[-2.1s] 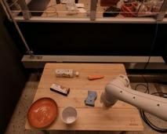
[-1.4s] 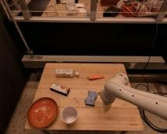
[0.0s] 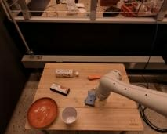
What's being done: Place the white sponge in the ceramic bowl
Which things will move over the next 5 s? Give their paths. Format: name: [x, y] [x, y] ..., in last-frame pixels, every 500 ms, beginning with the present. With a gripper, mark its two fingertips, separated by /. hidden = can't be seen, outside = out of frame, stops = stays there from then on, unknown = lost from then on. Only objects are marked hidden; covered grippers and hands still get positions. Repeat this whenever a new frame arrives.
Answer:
blue-grey sponge: [91, 98] [91, 98] [91, 98] [91, 98] [91, 99] [91, 100] [91, 102] [87, 101] [83, 100] [78, 99] [74, 100]
robot's right gripper: [101, 109]/[93, 92] [99, 108]/[92, 91] [99, 108]/[91, 92] [98, 108]/[91, 93] [98, 109]/[91, 93] [97, 107]/[92, 96] [97, 104]/[95, 99] [93, 100]/[93, 99] [89, 100]/[89, 99] [84, 101]/[83, 100] [79, 101]/[78, 100]

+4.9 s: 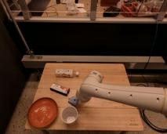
blue-grey sponge: [75, 100] [72, 101] [68, 102] [64, 104] [60, 105] [57, 105] [53, 105] [50, 106] [45, 108] [42, 107] [41, 107]
white cup: [70, 115] [70, 115] [68, 116] [66, 118] [65, 119] stops
robot's right gripper: [80, 101]/[79, 100] [77, 102]/[76, 101] [73, 104]/[73, 102] [69, 104]/[68, 103] [65, 105]/[64, 104] [62, 105]/[61, 104] [59, 105]/[58, 104] [55, 106]/[54, 105] [51, 107]/[50, 106] [48, 108]/[47, 107] [47, 108]/[46, 107]

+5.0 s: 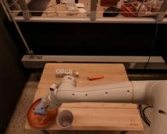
blue-grey sponge: [41, 107] [40, 107] [40, 107] [41, 107] [42, 107] [42, 106] [42, 106] [42, 106] [42, 106] [43, 106] [43, 110]
robot's right gripper: [47, 108]/[46, 107] [45, 108]/[44, 107] [46, 108]/[45, 107] [47, 107]/[46, 106] [47, 107]/[46, 106] [47, 107]/[46, 106] [48, 109]/[45, 105] [48, 109]/[45, 106] [49, 110]/[44, 105] [51, 111]/[44, 104] [51, 111]/[44, 104]

